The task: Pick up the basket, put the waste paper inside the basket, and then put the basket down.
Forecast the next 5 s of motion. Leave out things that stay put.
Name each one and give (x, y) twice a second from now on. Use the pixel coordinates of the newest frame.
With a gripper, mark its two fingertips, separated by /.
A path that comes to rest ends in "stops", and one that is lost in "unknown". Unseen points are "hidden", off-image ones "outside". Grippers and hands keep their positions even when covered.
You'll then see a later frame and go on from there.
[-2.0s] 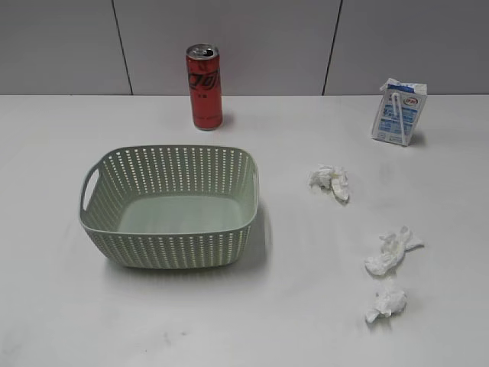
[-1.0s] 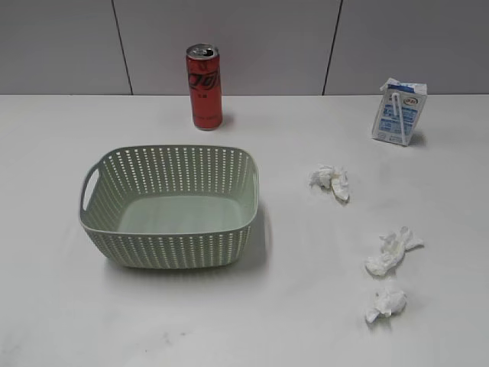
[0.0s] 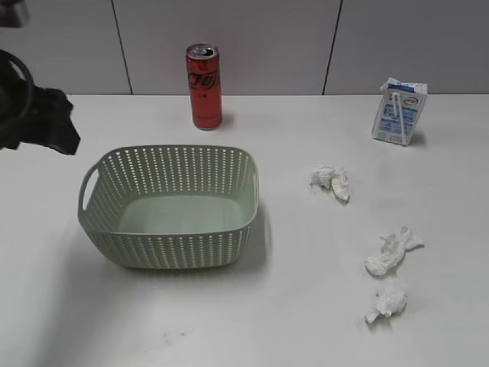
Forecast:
green perforated plastic basket: (170, 206) (167, 204) (165, 202) (162, 200) (159, 198) (157, 196) (154, 194) (152, 191) (149, 189) (147, 187) (144, 185)
robot's left gripper: (21, 138)/(70, 148) (76, 206)/(117, 210) (105, 208)/(107, 208) (75, 171)/(75, 171) (61, 171)/(61, 171) (62, 170)/(62, 170) (62, 170)/(62, 170) (60, 174)/(60, 174) stops
robot's right gripper: outside outside outside outside (478, 144)/outside (358, 144)/(393, 156) (337, 179)/(368, 191) (359, 149)/(390, 156) (475, 79)/outside (487, 141)/outside outside

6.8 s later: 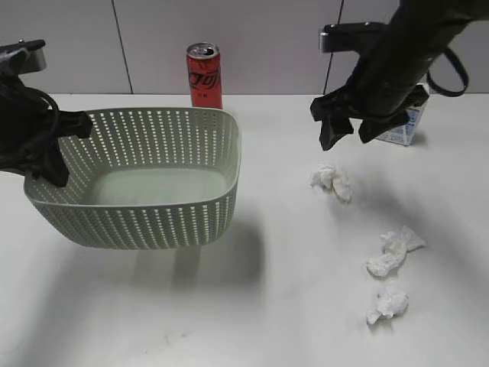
green perforated plastic basket: (135, 177) (135, 177) (135, 178) (133, 180) (132, 183) stops
crumpled white paper: (330, 182) (329, 181) (325, 159) (312, 86) hidden hidden (126, 195) stops
long twisted white paper: (393, 252) (393, 252) (393, 252) (393, 252) (393, 252) (393, 252) (393, 252) (390, 239) (388, 227) (287, 133) (185, 130)
robot's left gripper: (62, 180)/(63, 180) (62, 179)/(63, 179) (62, 179)/(63, 179) (61, 182)/(61, 182) (59, 185)/(59, 185) stops
robot's right gripper: (326, 147)/(359, 143) (313, 186)/(344, 183) (326, 183)/(329, 182) (288, 83)/(288, 83) (155, 129)/(161, 125) (164, 145)/(207, 117) (355, 104)/(399, 98) (382, 246)/(430, 253) (386, 251)/(403, 254) (280, 73)/(281, 73) (159, 149)/(183, 137)

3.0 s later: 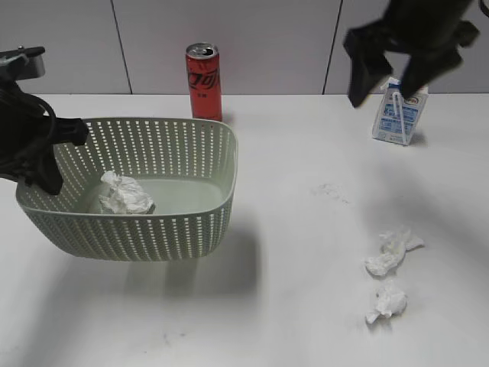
long twisted white paper: (393, 252) (390, 239) (388, 227) (287, 133) (185, 130) (182, 184) stops
small white paper wad: (387, 304) (387, 304) (387, 304) (387, 304) (387, 304) (387, 304) (386, 304) (381, 300) (301, 185) (223, 77) (203, 128)
robot's right gripper: (355, 104)/(399, 98) (382, 246)/(430, 253) (386, 251)/(403, 254) (280, 73)/(281, 73) (159, 149)/(183, 137) (239, 102)/(284, 86) (359, 253)/(409, 244) (360, 308)/(405, 310) (357, 235)/(360, 235) (199, 66)/(202, 65) (150, 151)/(194, 129)

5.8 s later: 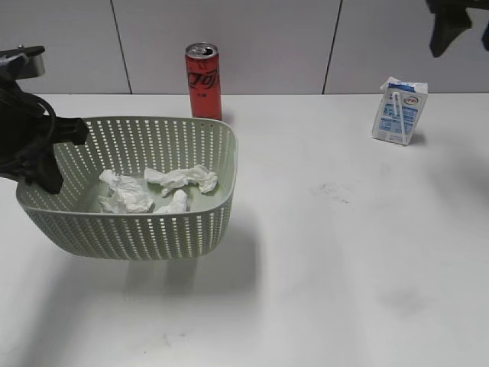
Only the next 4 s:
green perforated plastic basket: (129, 187) (134, 176) (139, 165) (171, 184) (192, 203) (195, 206) stops
crumpled white paper: (125, 194) (130, 184) (135, 174) (163, 192) (178, 210) stops
long twisted white paper: (182, 179) (185, 167) (187, 156) (211, 176) (224, 195) stops
small white paper wad: (173, 206) (176, 195) (179, 184) (205, 203) (218, 221) stops
robot's left gripper: (55, 186)/(56, 186) (57, 184)/(57, 184) (66, 171)/(66, 171) (98, 192)/(99, 192) (129, 209)/(130, 209) (83, 170)/(133, 164) outside outside outside
robot's right gripper: (440, 50)/(484, 46) outside outside stops

